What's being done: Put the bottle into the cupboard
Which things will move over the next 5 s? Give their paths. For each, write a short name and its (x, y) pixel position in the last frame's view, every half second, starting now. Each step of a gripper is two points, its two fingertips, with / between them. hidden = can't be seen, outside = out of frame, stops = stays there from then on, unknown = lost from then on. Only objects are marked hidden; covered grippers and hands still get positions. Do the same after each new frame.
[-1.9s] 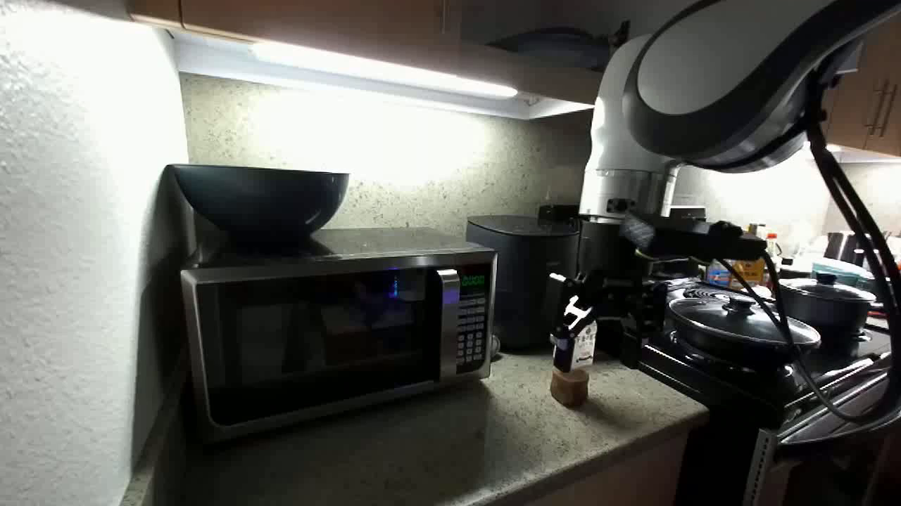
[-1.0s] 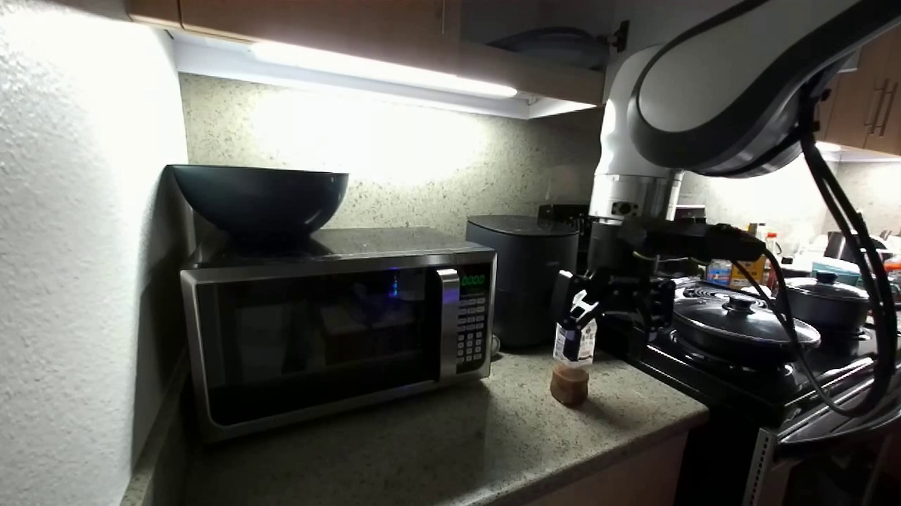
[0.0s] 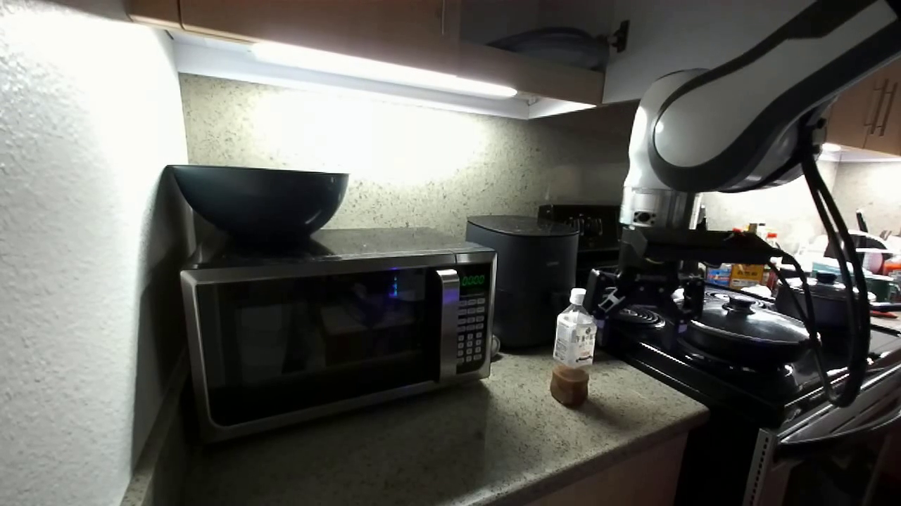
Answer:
black robot gripper: (597, 342)/(670, 346) (581, 331)/(652, 341) (565, 320)/(634, 337) (550, 309)/(616, 333) (548, 308)/(607, 329) (544, 311)/(596, 324) (546, 307)/(590, 321) (553, 298)/(595, 314) (559, 317)/(594, 325) (558, 328)/(586, 325) (558, 314)/(582, 314)

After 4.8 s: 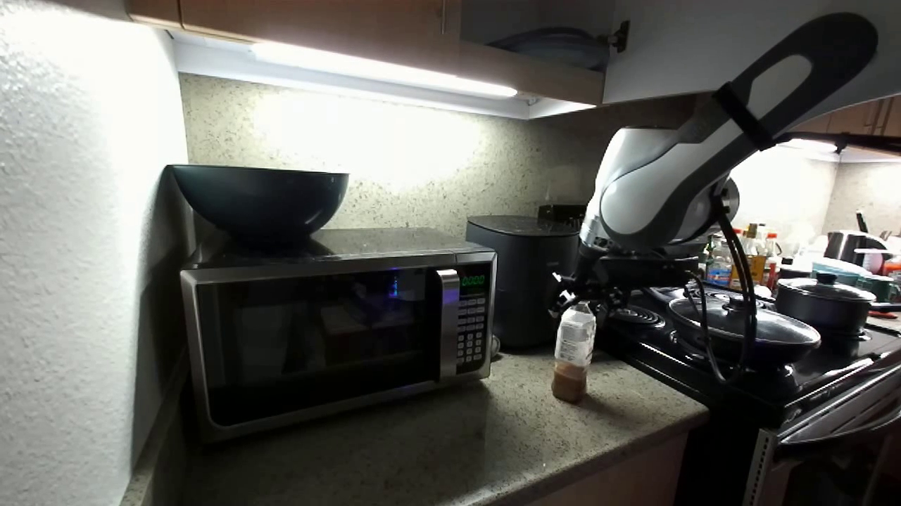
clear plastic bottle with brown contents: (573, 350) (573, 350) (564, 349) (554, 348) (554, 347) (557, 346) (557, 345) (556, 344) (560, 344) (566, 341) (569, 330)
black robot gripper: (558, 315)/(581, 315) (559, 312)/(582, 312) (546, 317)/(569, 315) (532, 324)/(556, 321) (532, 324)/(556, 320) (537, 320)/(560, 316) (539, 313)/(562, 312) (538, 305)/(561, 310) (545, 302)/(569, 306) (557, 303)/(581, 305) (563, 292)/(587, 296)

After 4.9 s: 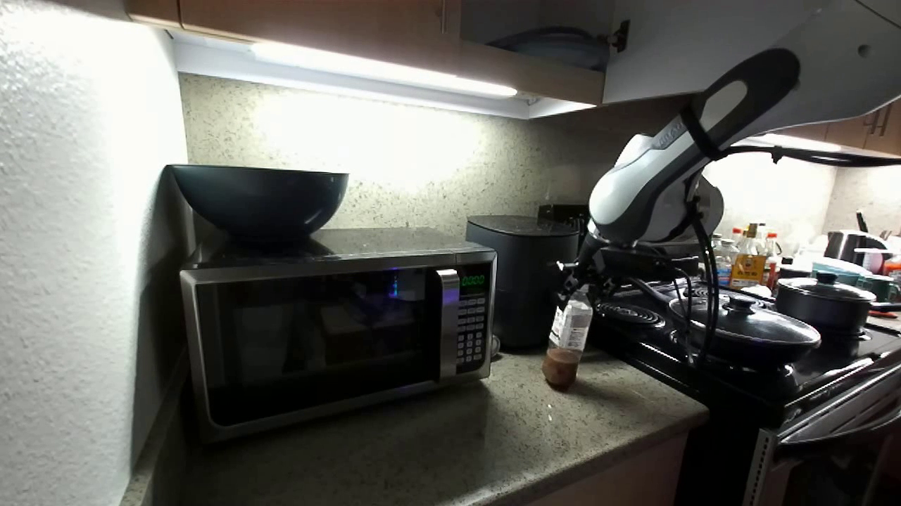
clear plastic bottle with brown contents: (569, 339) (572, 274) (574, 209) (580, 142) (621, 49) (624, 45) (643, 21) (655, 1) (604, 5) (548, 10) (538, 15)
black robot gripper: (562, 301)/(586, 304) (573, 238)/(594, 245) (584, 174)/(603, 187) (598, 109)/(614, 125) (644, 22)/(655, 38) (645, 20)/(656, 35) outside outside outside (559, 0)/(572, 6) (556, 4)/(572, 11)

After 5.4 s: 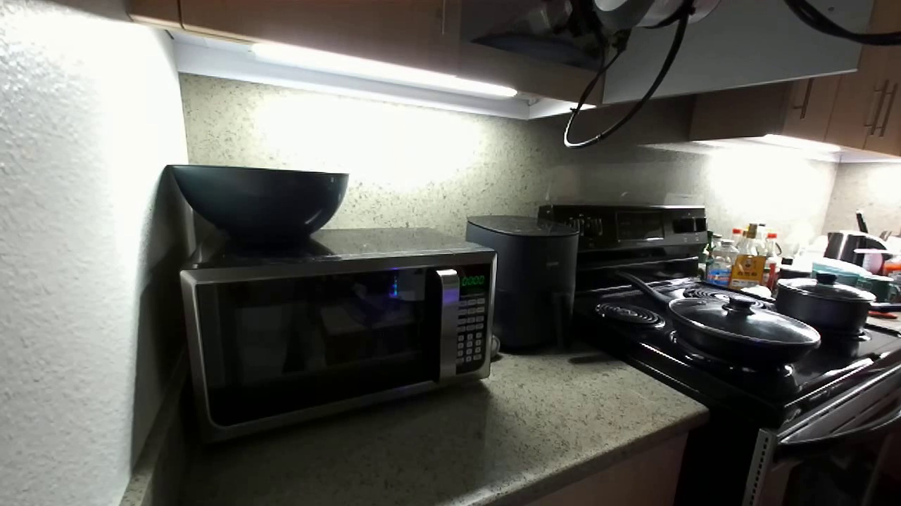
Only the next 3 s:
black robot gripper: (553, 10)/(572, 17) (545, 8)/(575, 17) (562, 4)/(590, 20) (577, 1)/(598, 15) outside outside outside

